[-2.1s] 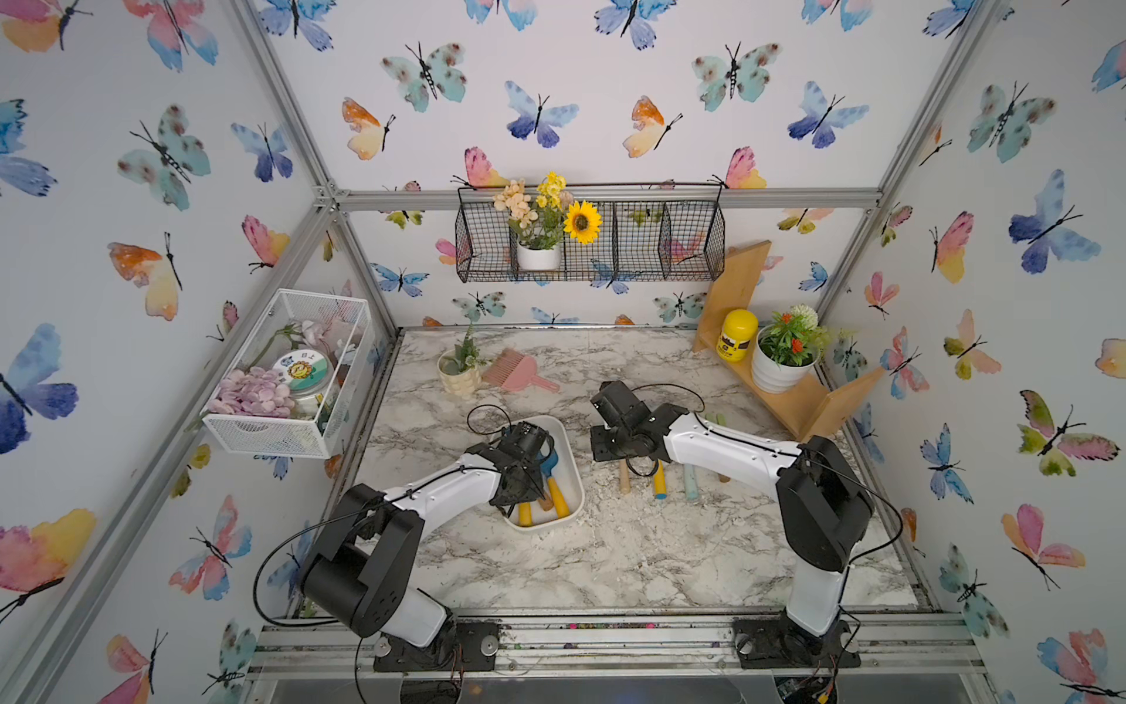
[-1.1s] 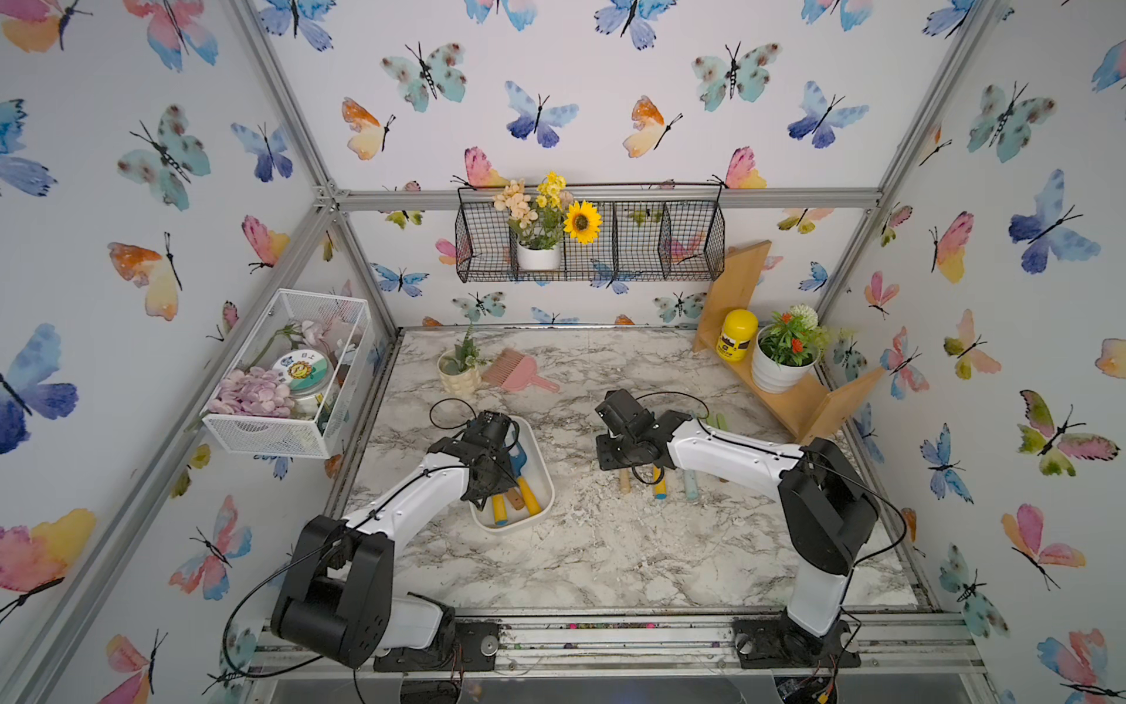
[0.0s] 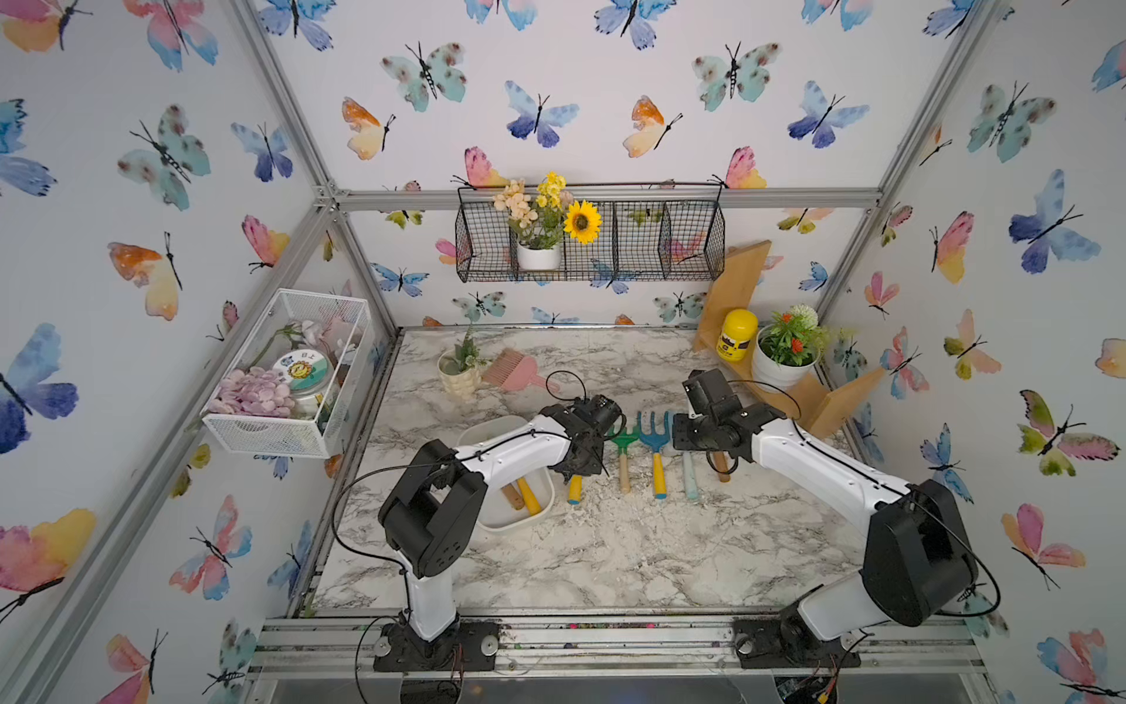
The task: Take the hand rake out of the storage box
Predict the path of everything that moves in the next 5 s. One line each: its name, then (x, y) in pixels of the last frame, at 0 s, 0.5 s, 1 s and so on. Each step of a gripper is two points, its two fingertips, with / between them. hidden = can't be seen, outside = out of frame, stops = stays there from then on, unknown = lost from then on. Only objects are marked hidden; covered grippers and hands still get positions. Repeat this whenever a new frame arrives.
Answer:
blue rake with yellow handle: (519, 477) (519, 477) (519, 477) (519, 477) (519, 477) (519, 477) (519, 477) (519, 477) (512, 481) (496, 476) (523, 445)
light green rake with wooden handle: (500, 475) (500, 475) (500, 475) (500, 475) (500, 475) (500, 475) (500, 475) (499, 475) (494, 477) (478, 482) (475, 482)
robot's left gripper: (574, 464)/(582, 464) (576, 471)/(584, 472) (581, 467)/(589, 467) (580, 466)/(591, 466) (576, 457)/(592, 457) (520, 433)/(538, 428) (505, 476)/(521, 471) (515, 481)/(530, 476) (513, 485)/(522, 482) (484, 485)/(493, 482) (529, 432)/(538, 431)

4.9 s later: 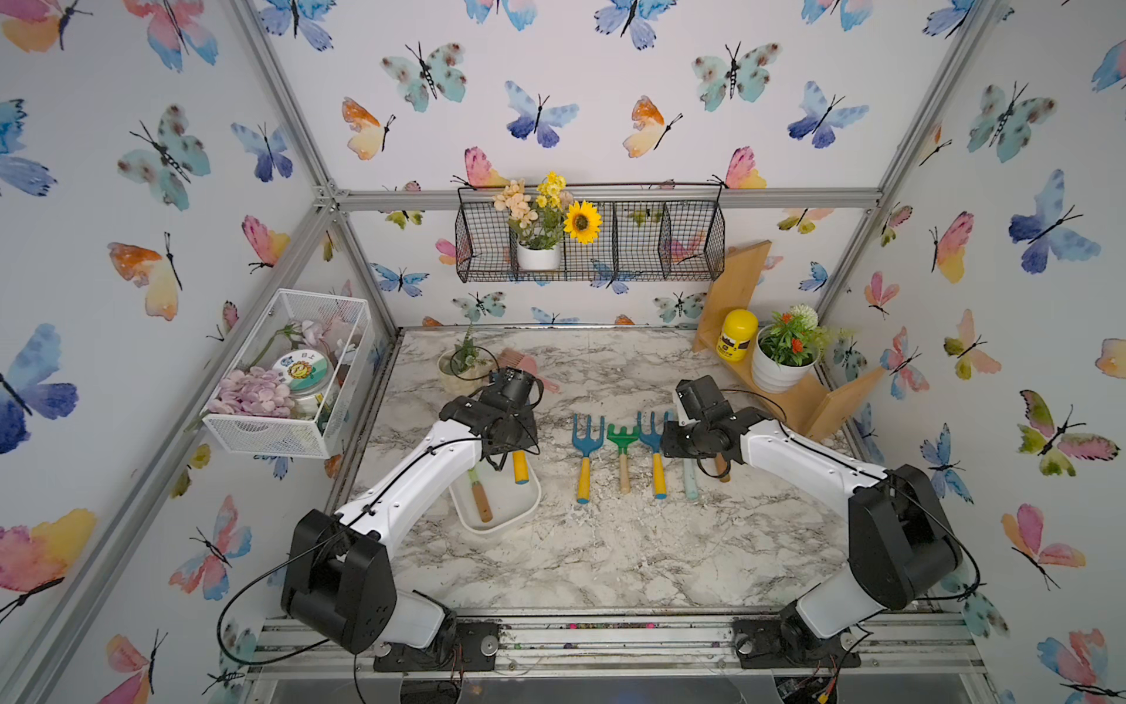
blue rake with yellow handle: (517, 442) (545, 456) (532, 474) (539, 459) (549, 462) stops
robot's left gripper: (513, 437)/(522, 435) (549, 454)/(558, 453) (527, 472)/(535, 472) (537, 456)/(545, 457) (546, 463)/(554, 463) (546, 469)/(554, 469) (544, 468)/(557, 468) (530, 441)/(551, 440) (459, 474)/(480, 467) (458, 494)/(477, 488) (463, 494)/(473, 491)

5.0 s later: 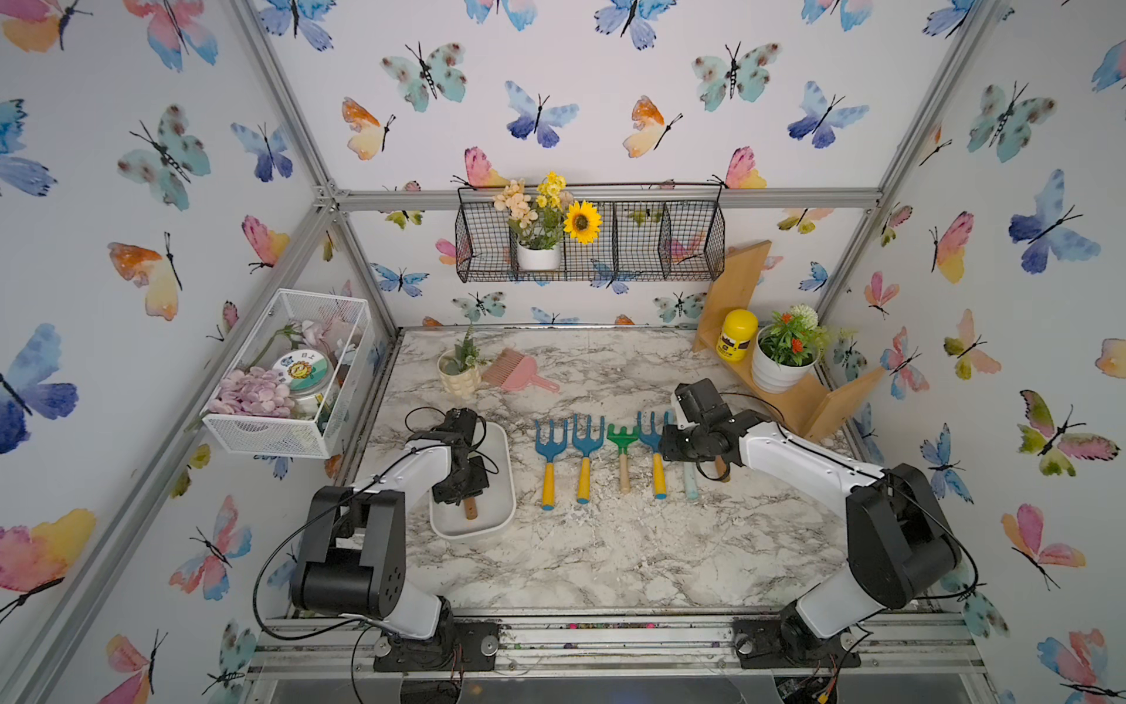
white storage box: (472, 479) (470, 477) (470, 477) (466, 477) (451, 475) (445, 475) stops
light green rake with wooden handle: (466, 479) (496, 424) (536, 430) (527, 457) (508, 463) stops
robot's left gripper: (463, 494)/(473, 491) (486, 437)/(497, 434) (531, 447)/(542, 446) (521, 473)/(532, 472) (500, 477)/(511, 477) (499, 476)/(509, 476) (500, 478)/(510, 478) (500, 479)/(512, 479) (497, 469)/(518, 468) (468, 412)/(513, 404) (414, 436)/(460, 422)
robot's right gripper: (659, 443)/(674, 444) (658, 444)/(674, 445) (658, 444)/(673, 445) (658, 444)/(673, 445) (656, 444)/(672, 445) (654, 445)/(670, 446) (654, 445)/(670, 446) (654, 446)/(669, 446) (654, 446)/(669, 447) (650, 431)/(673, 430) (688, 405)/(729, 403)

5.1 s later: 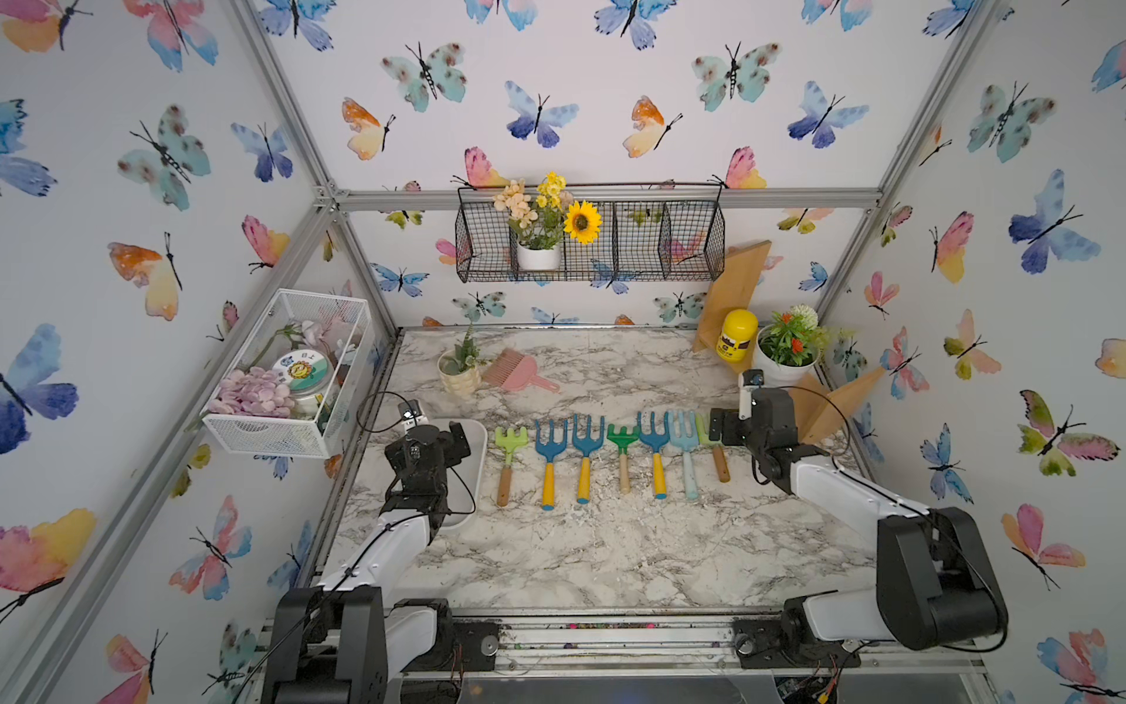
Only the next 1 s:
robot's right gripper: (712, 411)/(755, 411) (732, 425)/(776, 428) (734, 426)/(777, 427)

